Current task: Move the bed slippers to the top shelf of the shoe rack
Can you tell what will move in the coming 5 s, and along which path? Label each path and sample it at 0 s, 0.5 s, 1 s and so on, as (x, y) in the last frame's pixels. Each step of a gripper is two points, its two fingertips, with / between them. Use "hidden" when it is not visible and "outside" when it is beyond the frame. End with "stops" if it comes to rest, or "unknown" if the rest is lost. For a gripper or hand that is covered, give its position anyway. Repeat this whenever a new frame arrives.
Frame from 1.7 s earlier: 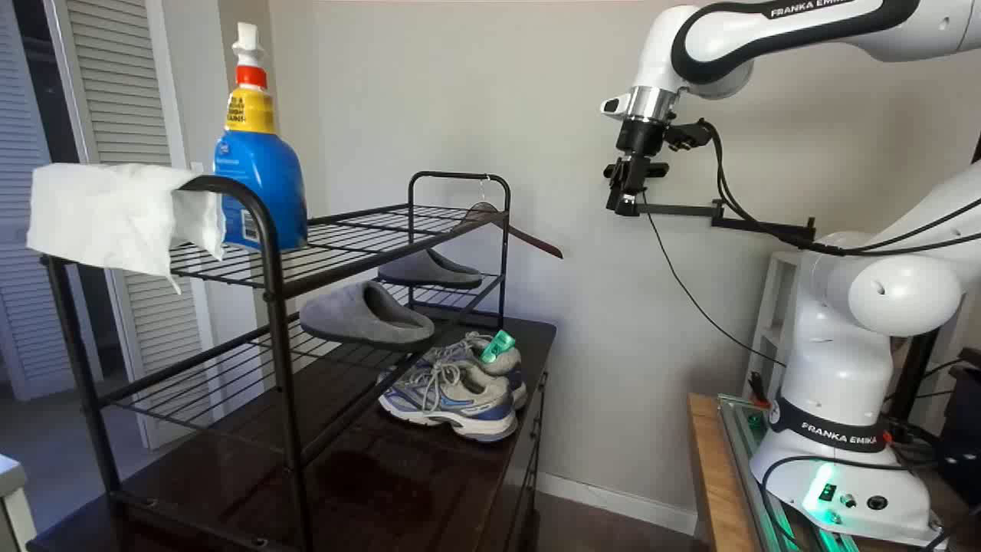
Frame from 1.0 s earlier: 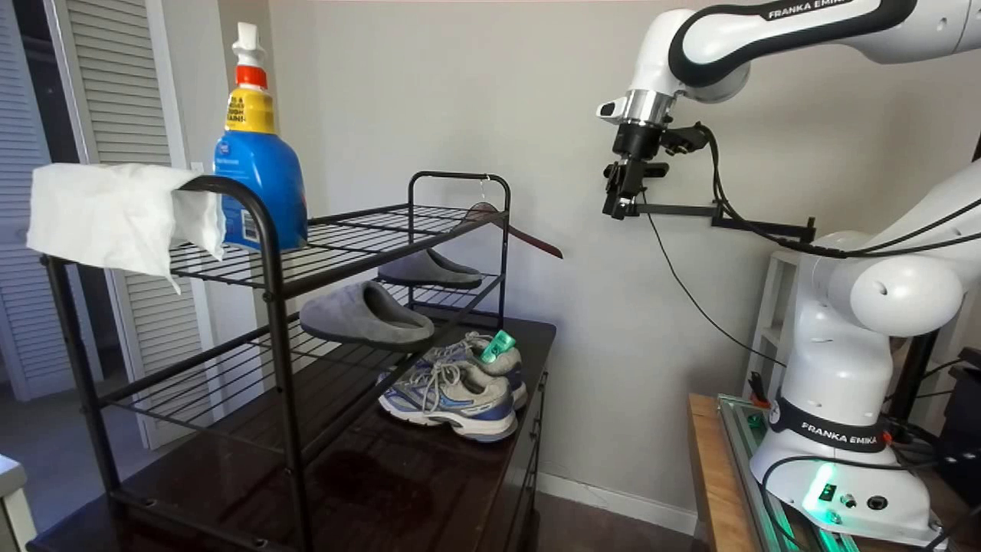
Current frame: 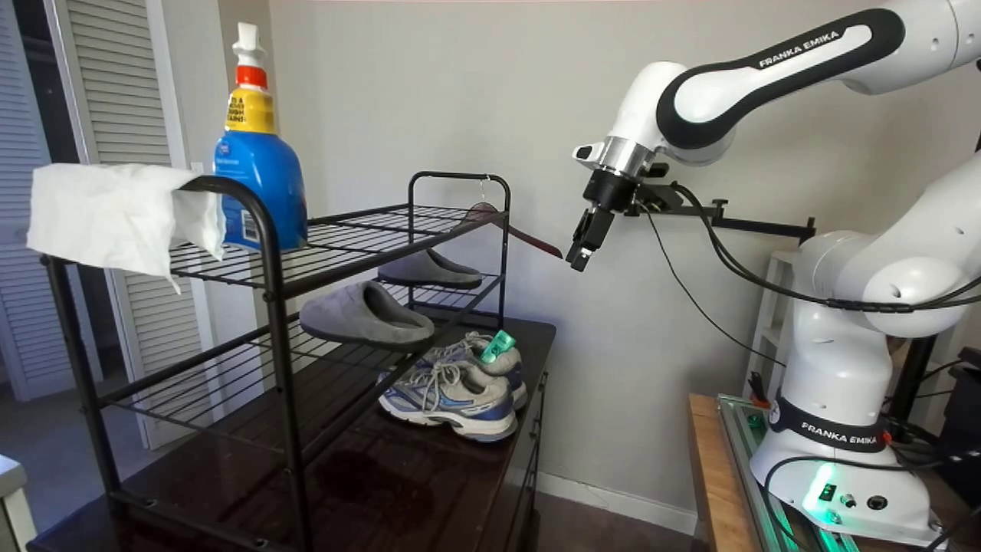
gripper: (570, 263)/(575, 270) (535, 246)/(534, 248) (503, 257)/(496, 255) (492, 285)/(483, 295) (482, 268)/(472, 280) (471, 268)/(458, 282) (461, 303)/(445, 321) (445, 315)/(424, 332) (439, 300)/(415, 313) (434, 300)/(410, 313) (422, 294)/(396, 305)

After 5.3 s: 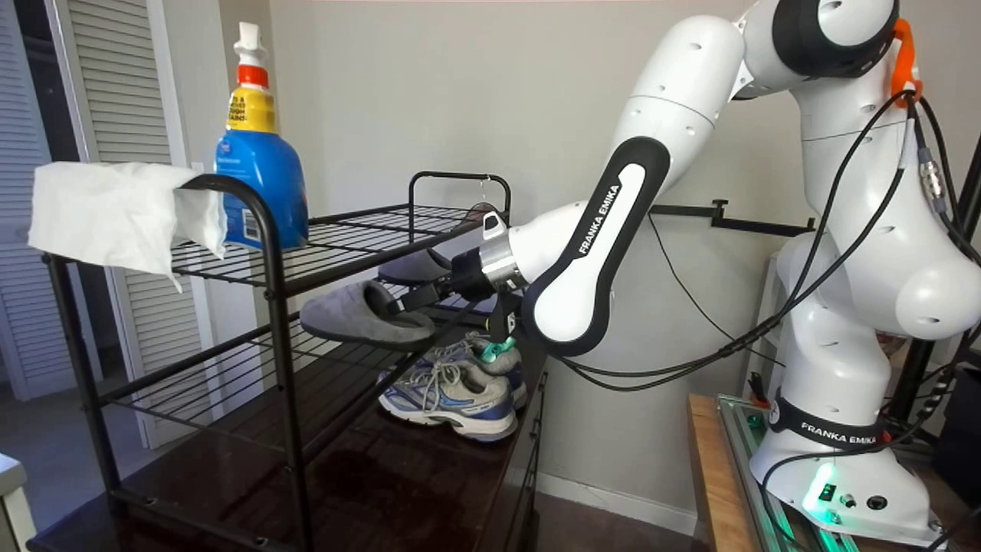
gray slipper: (366, 316) (366, 316) (366, 316) (366, 317) (362, 320) (363, 337) (405, 351) (459, 348) (510, 330) (523, 207) (499, 202)
gripper: (415, 298)/(388, 309) (409, 299)/(382, 310) (406, 307)/(381, 318) (392, 312)/(381, 318) (381, 319)/(380, 320) (386, 335)/(385, 336) (425, 351)/(424, 352) (476, 342)/(476, 343) (521, 305)/(522, 306) (537, 200)/(538, 199) (510, 192)/(510, 191)

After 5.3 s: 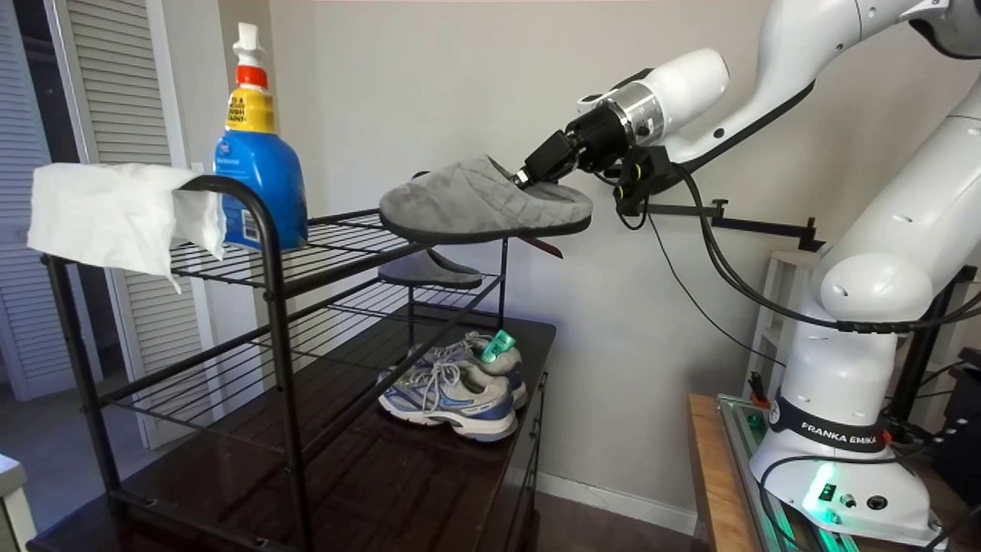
gray slipper: (484, 204) (447, 180) (410, 171) (376, 163) (357, 165) (351, 169) (351, 182) (357, 200) (360, 208) stops
gripper: (501, 199)/(502, 197) (468, 183)/(468, 181) (436, 177)/(434, 175) (399, 176)/(397, 174) (375, 170)/(373, 168) (370, 168)/(369, 166) (374, 181)/(372, 180) (376, 194)/(375, 193) (389, 183)/(374, 176) (425, 174)/(399, 166) (481, 206)/(465, 207)

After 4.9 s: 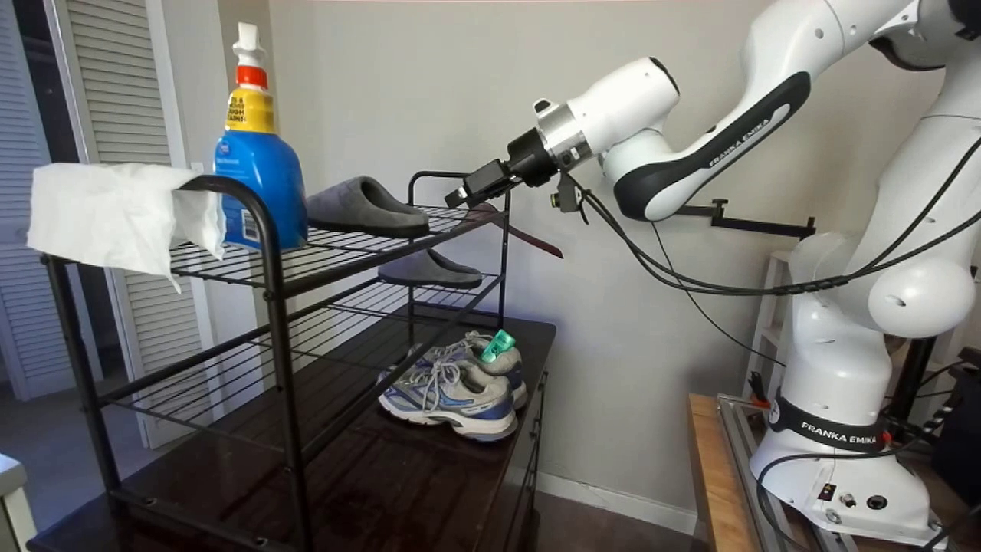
gripper: (466, 204)/(448, 204) (518, 178)/(500, 185) (535, 197)/(518, 211) (527, 233)/(516, 243) (519, 242)/(508, 249) (515, 250)/(504, 256) (515, 257)/(504, 263) (511, 259)/(500, 265) (501, 258)/(487, 264) (501, 267)/(487, 273) (493, 261)/(477, 269)

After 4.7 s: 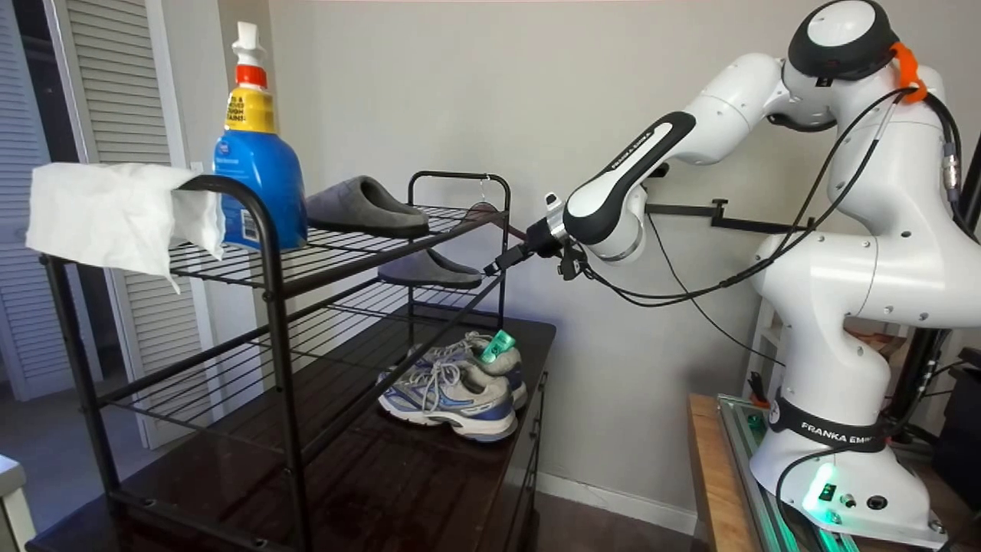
gray slipper: (429, 270) (429, 270) (429, 270) (429, 270) (429, 270) (429, 270) (429, 270) (430, 270) (436, 268) (443, 267) (451, 269)
gripper: (500, 266)/(486, 272) (487, 264)/(470, 272) (481, 262)/(463, 272) (473, 250)/(453, 260) (464, 251)/(447, 262) (458, 250)/(442, 261) (461, 260)/(447, 272) (472, 267)/(460, 279) (472, 272)/(467, 278) (466, 280)/(466, 280) (479, 280)/(478, 281)

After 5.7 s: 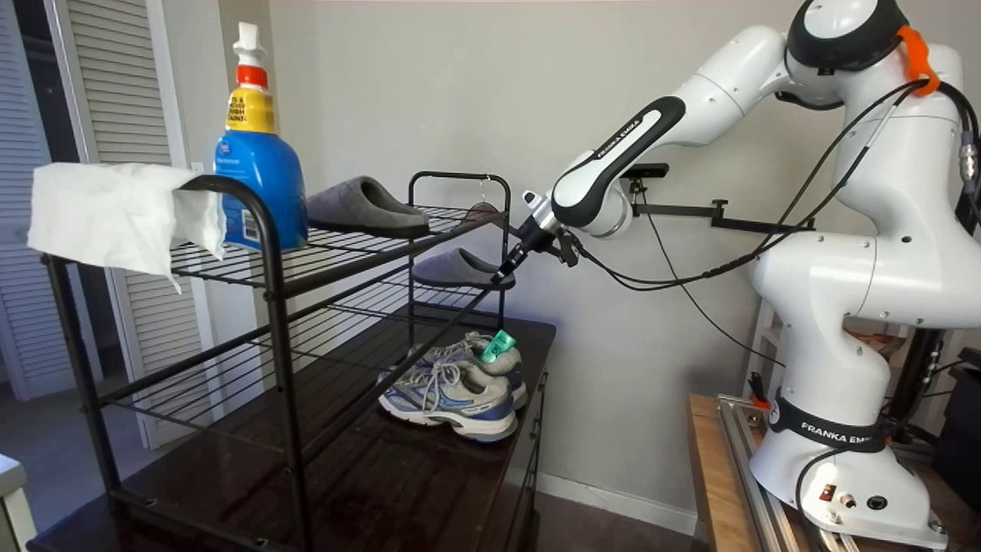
gray slipper: (461, 271) (468, 259) (475, 247) (487, 251) (498, 255) (510, 256) (524, 248) (534, 242) (548, 224) (569, 207) (584, 195)
gripper: (493, 281)/(492, 282) (498, 268)/(497, 268) (505, 250)/(504, 250) (524, 261)/(524, 261) (534, 263)/(533, 264) (542, 257)/(541, 258) (559, 252)/(559, 252) (570, 243)/(570, 243) (586, 225)/(586, 226) (607, 206)/(606, 206) (614, 192)/(613, 193)

